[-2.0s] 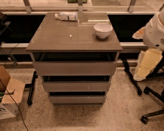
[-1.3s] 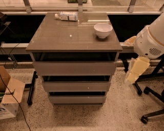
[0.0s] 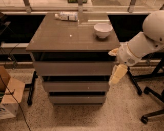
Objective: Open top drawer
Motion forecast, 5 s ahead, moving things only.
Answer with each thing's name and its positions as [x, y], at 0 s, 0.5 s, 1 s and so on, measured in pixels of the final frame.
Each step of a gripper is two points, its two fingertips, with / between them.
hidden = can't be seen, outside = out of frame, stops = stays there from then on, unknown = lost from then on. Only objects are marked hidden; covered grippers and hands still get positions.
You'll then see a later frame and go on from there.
robot gripper: [109, 53]/[111, 84] [105, 54]/[106, 83] [101, 55]/[101, 81] [98, 56]/[96, 80] [97, 58]/[95, 77] [95, 59]/[92, 75] [92, 61]/[92, 72] [91, 66]/[92, 73] [91, 67]/[92, 72] [92, 64]/[92, 73] [95, 59]/[95, 80]

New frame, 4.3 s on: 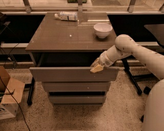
grey drawer: [74, 68] [74, 68] [74, 68] [74, 68] [74, 70] [74, 72] [74, 74] [74, 74] [74, 75] [74, 77] [74, 78]
robot gripper: [91, 66]/[91, 71] [94, 61]/[94, 78] [94, 64]/[95, 80] [95, 69]/[96, 78] [95, 73]/[97, 80] [96, 76]/[98, 86] [96, 77]/[98, 95] [97, 75]/[99, 96] [99, 78]/[101, 99] [101, 81]/[102, 103] [102, 85]/[102, 106]

